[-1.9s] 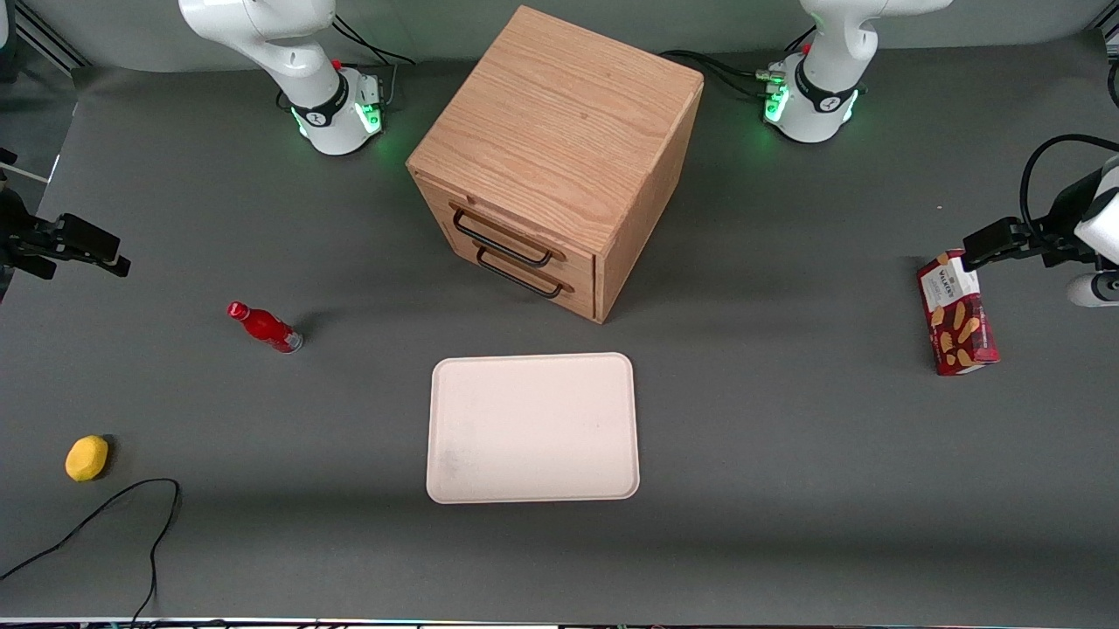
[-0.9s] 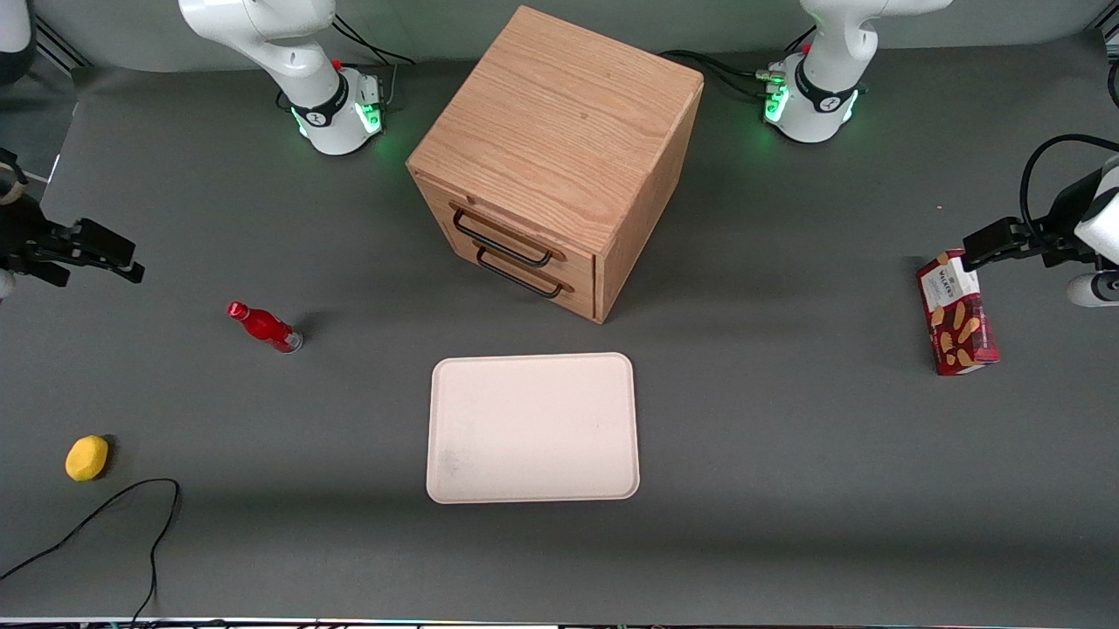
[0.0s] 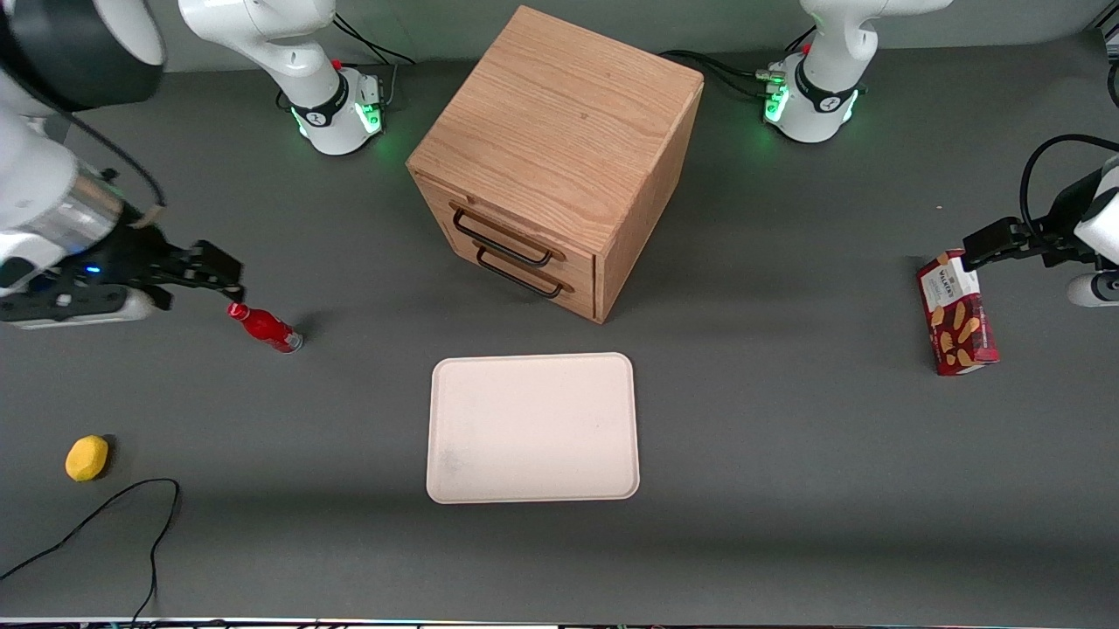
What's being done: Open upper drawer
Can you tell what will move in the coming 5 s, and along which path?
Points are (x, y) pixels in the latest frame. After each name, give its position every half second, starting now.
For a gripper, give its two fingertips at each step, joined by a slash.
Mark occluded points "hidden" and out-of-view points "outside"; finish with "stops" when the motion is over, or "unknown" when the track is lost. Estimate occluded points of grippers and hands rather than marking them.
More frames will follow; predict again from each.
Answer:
gripper: (175, 305)/(242, 299) (257, 335)/(324, 315) (341, 349)/(400, 315) (413, 327)/(463, 283) (431, 291)/(474, 242) (427, 276)/(468, 227) (440, 276)/(476, 224) (447, 274)/(480, 222) (455, 280)/(486, 229) (462, 290)/(493, 241) (471, 292)/(500, 244)

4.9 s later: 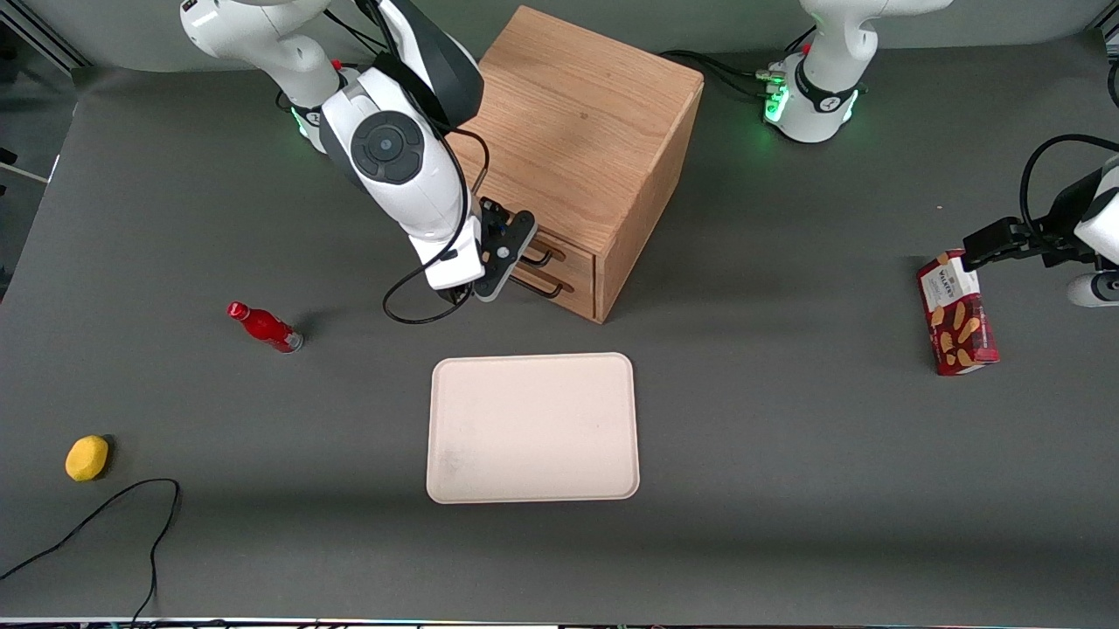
upper wooden drawer with black handle: (544, 175) (544, 175) (544, 177) (541, 181) (535, 190) (528, 201) (520, 213) (512, 224) (506, 235) (500, 246) (494, 255)
gripper: (471, 291)/(500, 243) (474, 296)/(503, 250) (474, 299)/(503, 254) (471, 305)/(499, 259) (462, 314)/(492, 268) (450, 328)/(482, 283) (442, 344)/(476, 299) (432, 356)/(467, 310) (422, 366)/(456, 321) (409, 378)/(445, 332) (399, 386)/(436, 341)

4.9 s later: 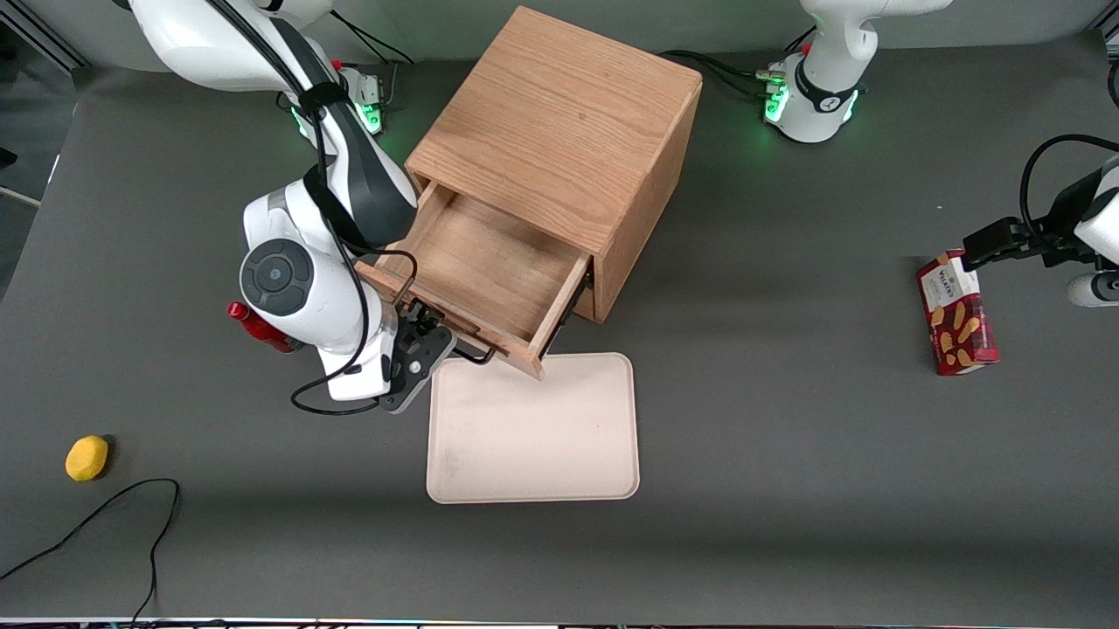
upper wooden drawer with black handle: (495, 253) (488, 264) (481, 275) (473, 287) (469, 294) stops
gripper: (400, 385)/(437, 339) (389, 398)/(427, 353) (379, 411)/(417, 365) (374, 426)/(412, 379) (369, 431)/(407, 385) stops

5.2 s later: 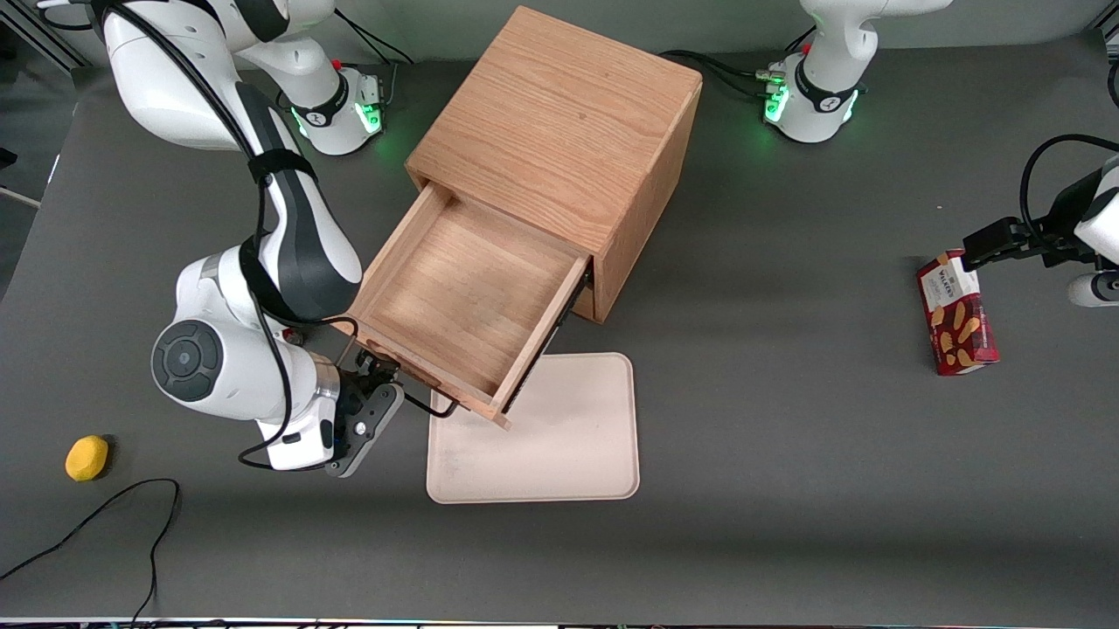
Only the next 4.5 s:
gripper: (363, 437)/(397, 387) (339, 431)/(376, 380) (317, 408)/(357, 355) (247, 364)/(303, 311) (134, 306)/(211, 268) (73, 261)/(152, 238) (49, 251)/(123, 235) (43, 266)/(115, 260) (36, 291)/(106, 288) (35, 286)/(105, 284)

